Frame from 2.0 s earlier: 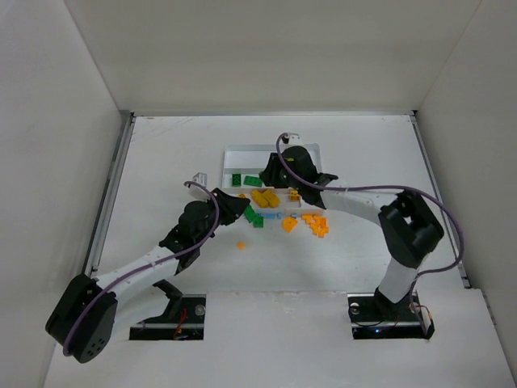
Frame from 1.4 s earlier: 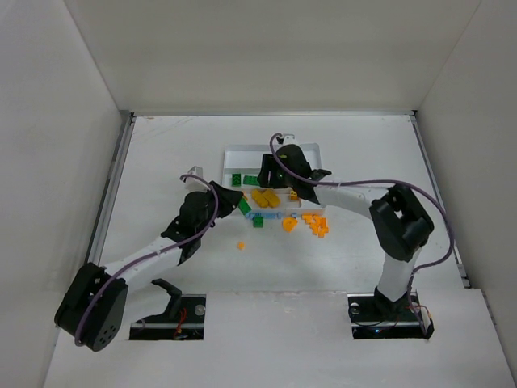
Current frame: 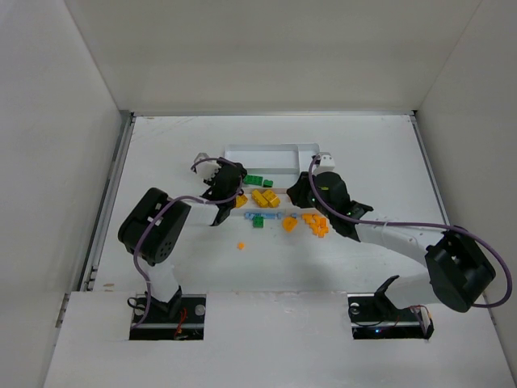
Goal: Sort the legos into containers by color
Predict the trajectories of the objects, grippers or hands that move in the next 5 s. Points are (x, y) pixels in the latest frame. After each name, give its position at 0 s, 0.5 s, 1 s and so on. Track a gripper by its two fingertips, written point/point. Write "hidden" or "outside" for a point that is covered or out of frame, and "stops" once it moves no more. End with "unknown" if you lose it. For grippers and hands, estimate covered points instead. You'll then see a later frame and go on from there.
square green brick: (258, 221) (258, 221) (258, 221) hidden hidden hidden hidden (279, 183) stops
robot's left gripper: (232, 174)/(240, 164) (223, 173)/(235, 162) (210, 191)/(222, 182) (217, 216)/(227, 212) (225, 232)/(237, 231) (230, 240)/(242, 240) (231, 241)/(244, 241) (234, 241)/(244, 241) (238, 241)/(243, 241) (239, 235)/(244, 235) (236, 199)/(241, 198)
robot's right gripper: (288, 190)/(292, 190) (262, 208)/(273, 204) (255, 226)/(271, 221) (254, 223)/(265, 220) (261, 215)/(269, 213) (275, 181)/(284, 181) (276, 178)/(290, 178) (282, 207)/(287, 206) (282, 224)/(297, 223) (280, 227)/(299, 225) (281, 229)/(298, 227)

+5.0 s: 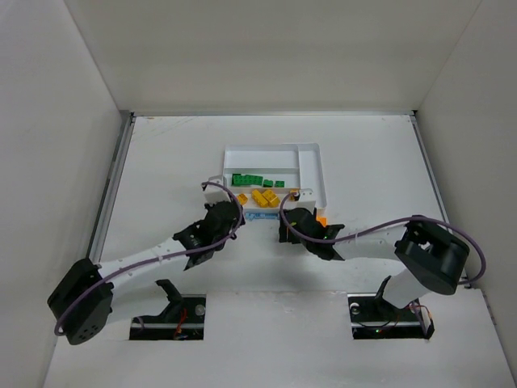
robot's left gripper: (235, 206)/(240, 206) (238, 167)/(242, 166) (240, 155)/(244, 153) (237, 152)/(247, 149) (242, 160)/(254, 157) (227, 182)/(239, 179) (227, 195)/(239, 194) (251, 208)/(263, 209) (284, 218)/(295, 223) (310, 228)/(319, 232) (311, 230)/(320, 234)
robot's right gripper: (280, 229)/(298, 228) (279, 224)/(298, 223) (277, 223)/(298, 222) (281, 223)/(296, 222) (282, 231)/(295, 229) (280, 225)/(294, 223) (272, 167)/(285, 168) (273, 158)/(290, 159) (304, 159)/(308, 159) (332, 193)/(335, 194) (336, 209)/(340, 210)

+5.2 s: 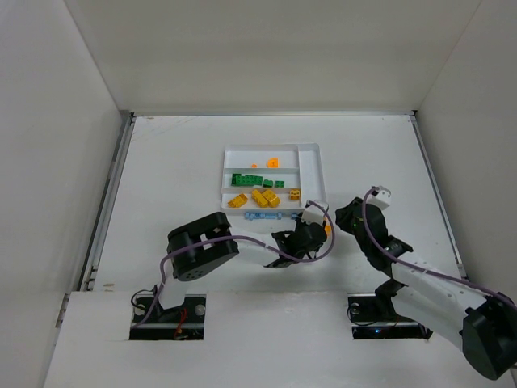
orange arch piece: (326, 230) hidden hidden (263, 184) (254, 181) (243, 178) (238, 181) (239, 181) (242, 181) (246, 172) hidden
robot's left gripper: (311, 231)/(320, 234) (312, 228)/(317, 229) (298, 223)/(303, 224) (268, 192)/(273, 192) (261, 186)/(266, 186) (241, 183)/(245, 182) (238, 184)/(242, 183) (239, 185)/(243, 184) (242, 183)/(247, 182) (245, 170)/(249, 169) (246, 153)/(250, 151)
robot's right gripper: (337, 210)/(341, 212) (331, 214)/(339, 217) (321, 228)/(332, 232) (318, 229)/(328, 231) (321, 229)/(330, 231) (314, 228)/(322, 230) (298, 231)/(308, 232) (296, 234)/(307, 235) (292, 233)/(304, 234) (298, 236)/(302, 237) (302, 237)/(306, 237)

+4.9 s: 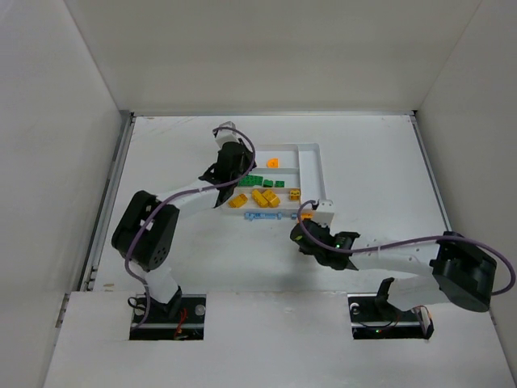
small orange stud piece: (300, 221) (300, 221) hidden (300, 221) (300, 221) (300, 221) hidden hidden hidden hidden (310, 250)
robot's left gripper: (248, 155)/(252, 154) (244, 154)/(250, 152) (232, 170)/(241, 166) (256, 212)/(265, 211) (274, 227)/(284, 227) (291, 225)/(301, 226) (294, 218)/(302, 219) (297, 219)/(303, 220) (294, 221)/(298, 222) (277, 190)/(281, 190) (256, 170)/(259, 169)
robot's right gripper: (302, 239)/(306, 240) (298, 231)/(301, 232) (285, 190)/(288, 190) (279, 156)/(282, 157) (284, 157)/(290, 158) (321, 198)/(325, 199) (327, 211)/(333, 214) (324, 219)/(333, 223) (321, 220)/(328, 222) (318, 218)/(323, 220) (316, 227)/(319, 227)

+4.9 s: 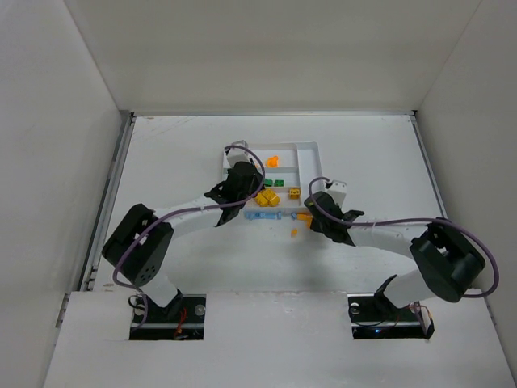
small orange stud piece: (294, 232) (351, 295) (351, 292) (351, 292) (351, 292) (351, 292) hidden hidden hidden hidden hidden
robot's left gripper: (258, 176)/(262, 175) (263, 186)/(267, 185) (253, 206)/(258, 206) (240, 214)/(246, 213) (281, 241)/(290, 245) (333, 265)/(342, 274) (344, 280)/(353, 291) (348, 284)/(357, 295) (348, 286)/(356, 295) (350, 287)/(354, 292) (343, 276)/(347, 281)
robot's right gripper: (316, 221)/(319, 222) (317, 226)/(320, 227) (297, 198)/(300, 198) (269, 154)/(273, 155) (284, 154)/(290, 156) (345, 177)/(353, 181) (364, 178)/(371, 184) (359, 180)/(366, 185) stops

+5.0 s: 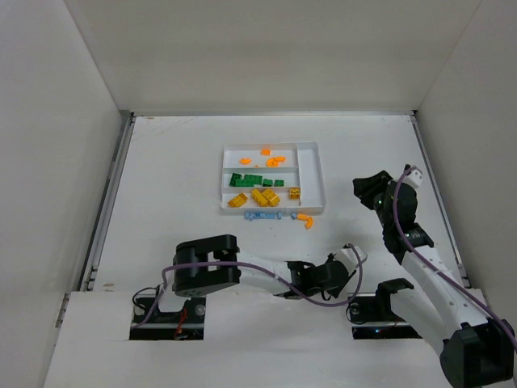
robot's left gripper: (343, 276)/(347, 281) (312, 227)/(317, 230) (261, 165)/(266, 165) (248, 155)/(253, 154) (245, 154)/(255, 152) (261, 167)/(272, 166) (253, 185)/(265, 184) (250, 191)/(261, 190) (250, 191)/(261, 191) (258, 196)/(268, 196) (271, 203)/(279, 203)
robot's right gripper: (355, 179)/(362, 184) (355, 181)/(361, 186) (335, 191)/(341, 195) (314, 215)/(325, 218) (311, 220)/(323, 223) (300, 222)/(310, 223) (300, 219)/(313, 220) (300, 217)/(308, 218) (302, 220)/(311, 221) (286, 163)/(294, 165) (279, 156)/(290, 158)

